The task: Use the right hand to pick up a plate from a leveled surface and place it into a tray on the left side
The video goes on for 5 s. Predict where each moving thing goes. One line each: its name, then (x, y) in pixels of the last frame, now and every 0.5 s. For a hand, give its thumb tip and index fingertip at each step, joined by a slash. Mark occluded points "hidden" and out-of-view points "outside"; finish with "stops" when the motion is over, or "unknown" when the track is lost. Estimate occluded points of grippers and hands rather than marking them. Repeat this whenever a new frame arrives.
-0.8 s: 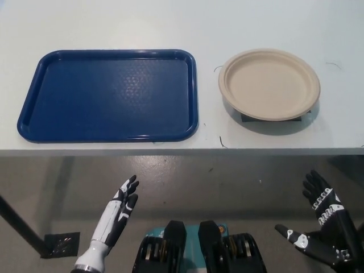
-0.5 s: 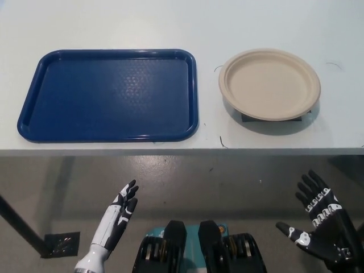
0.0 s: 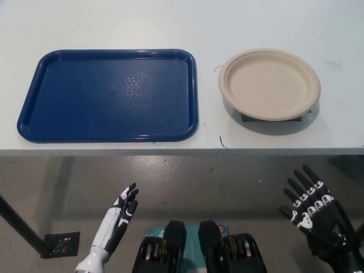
left hand: (136, 201)/(135, 184) (136, 201)/(135, 184) (136, 199)/(134, 181) (138, 194)/(136, 175) (138, 194)/(137, 175) (139, 194)/(138, 174) (141, 193)/(139, 172) (141, 192)/(141, 170) (142, 190)/(142, 168) stops
right hand: (281, 209)/(305, 166) (288, 178)/(299, 148) (300, 147)/(296, 130) (300, 143)/(289, 131) (299, 136)/(288, 126) (296, 126)/(286, 119) (289, 120)/(277, 117) (282, 117)/(271, 120) (278, 105)/(267, 112) (279, 98)/(270, 102) (284, 100)/(275, 101)

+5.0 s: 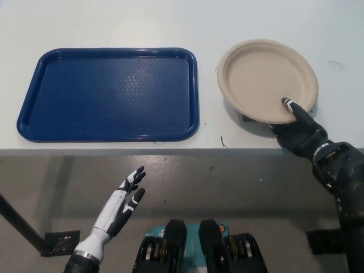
beige paper plate: (267, 81) (271, 63) (225, 33) (158, 33) (127, 61) (111, 85) (87, 90) (89, 96) stops
left hand: (143, 189)/(143, 167) (143, 189)/(143, 167) (145, 190)/(145, 168) (150, 191)/(150, 169) (157, 193)/(158, 172) (165, 195)/(166, 174) (170, 197)/(172, 176) (171, 199)/(173, 178) (170, 203)/(172, 183) (168, 207)/(170, 189) (168, 209)/(169, 191)
right hand: (284, 100)/(275, 101) (297, 82)/(288, 85) (261, 48)/(258, 51) (192, 44)/(195, 44) (151, 66)/(156, 62) (128, 82)/(138, 74) (111, 75)/(138, 62) (134, 59)/(161, 36) (181, 71)/(207, 42) (236, 101)/(263, 69) (267, 112)/(297, 75)

